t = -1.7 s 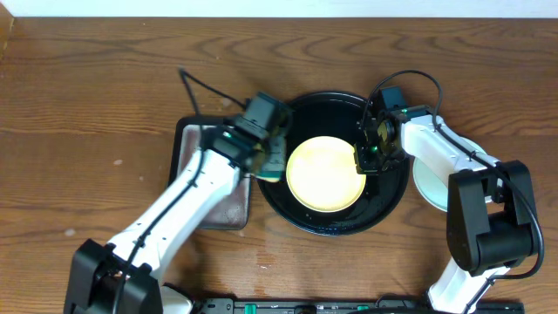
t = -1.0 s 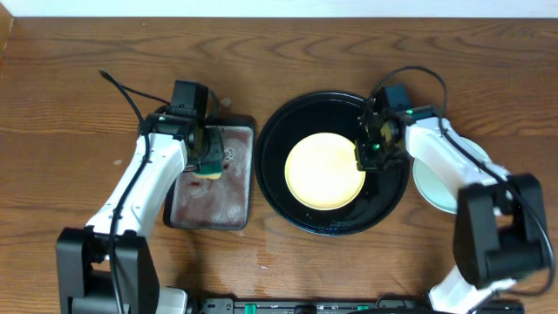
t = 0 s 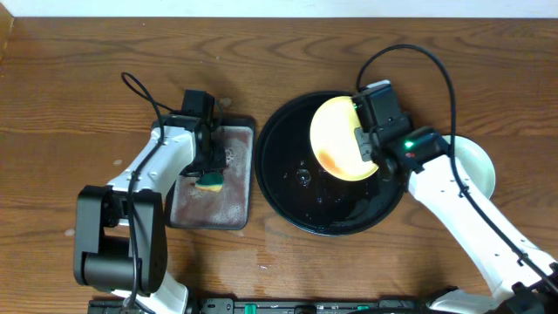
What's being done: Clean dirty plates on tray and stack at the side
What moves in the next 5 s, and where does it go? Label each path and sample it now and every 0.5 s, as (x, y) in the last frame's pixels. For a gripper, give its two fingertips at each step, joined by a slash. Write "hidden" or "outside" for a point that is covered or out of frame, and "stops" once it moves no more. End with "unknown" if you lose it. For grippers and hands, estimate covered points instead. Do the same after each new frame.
yellow plate: (347, 139) (339, 131) (337, 128) (339, 127) (351, 128) (379, 130) (408, 131) (428, 142) (442, 160) (454, 174) (454, 174)
robot's right gripper: (383, 127)/(383, 127) (363, 118)/(363, 118) (357, 111)/(357, 111) (358, 110)/(358, 110) (358, 110)/(358, 110) (359, 110)/(359, 110) (434, 128)/(434, 128) (483, 171)/(483, 171) (487, 192)/(489, 193) (455, 168)/(470, 181) (404, 200)/(418, 207)

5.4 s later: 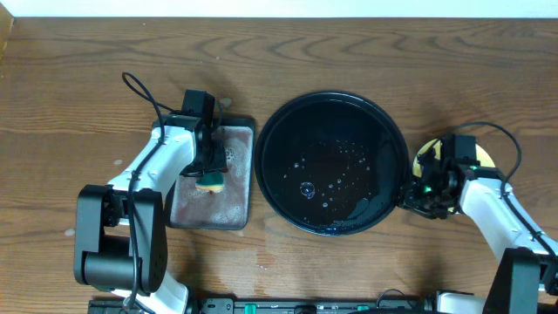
green and yellow sponge: (208, 173) (208, 173) (208, 173) (208, 172) (207, 171) (207, 170) (207, 169) (207, 167) (208, 159) stops
rectangular tray of soapy water: (210, 173) (210, 173) (208, 173) (208, 173) (208, 173) (208, 173) (208, 173) (209, 171) (210, 163) stops
robot's left gripper: (207, 167)/(209, 167) (207, 167)/(209, 167) (207, 167)/(209, 167) (207, 167)/(209, 166) (200, 166)/(215, 164) (206, 139)/(208, 138) (217, 129)/(218, 129) (220, 124)/(222, 123) (221, 112)/(223, 111) (219, 113)/(223, 111) (194, 142)/(223, 136)
robot's right gripper: (392, 198)/(405, 204) (384, 194)/(398, 199) (380, 193)/(394, 197) (379, 194)/(393, 198) (372, 200)/(390, 205) (372, 201)/(390, 205) (373, 201)/(389, 205) (373, 201)/(389, 205) (373, 201)/(389, 205) (373, 206)/(390, 210) (373, 192)/(395, 196)

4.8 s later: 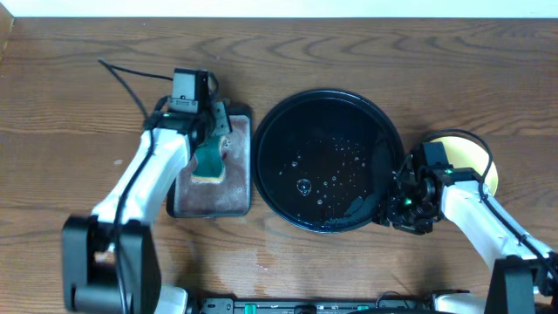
robot's left gripper: (202, 124)/(224, 119) (185, 183)/(216, 175) (167, 192)/(201, 184) (143, 213)/(180, 207) (145, 220)/(182, 214) (145, 223)/(182, 217) stops
robot's right gripper: (375, 220)/(394, 225) (371, 165)/(404, 165) (392, 174)/(437, 172) (407, 180)/(457, 176) (405, 191)/(454, 188) (412, 178)/(466, 169) (410, 175)/(465, 164) (402, 176)/(454, 166) (392, 185)/(440, 174) stops

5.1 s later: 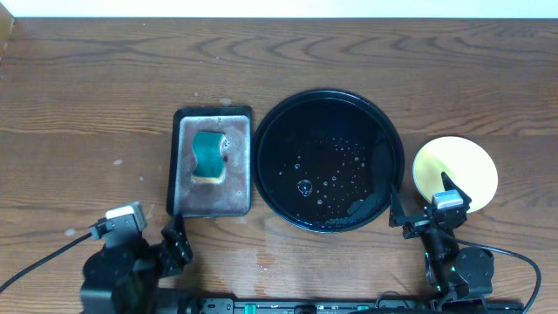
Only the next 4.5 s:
robot's left gripper: (142, 224)/(180, 216) (154, 203)/(187, 194) (150, 175)/(185, 171) (162, 179)/(197, 178) stops

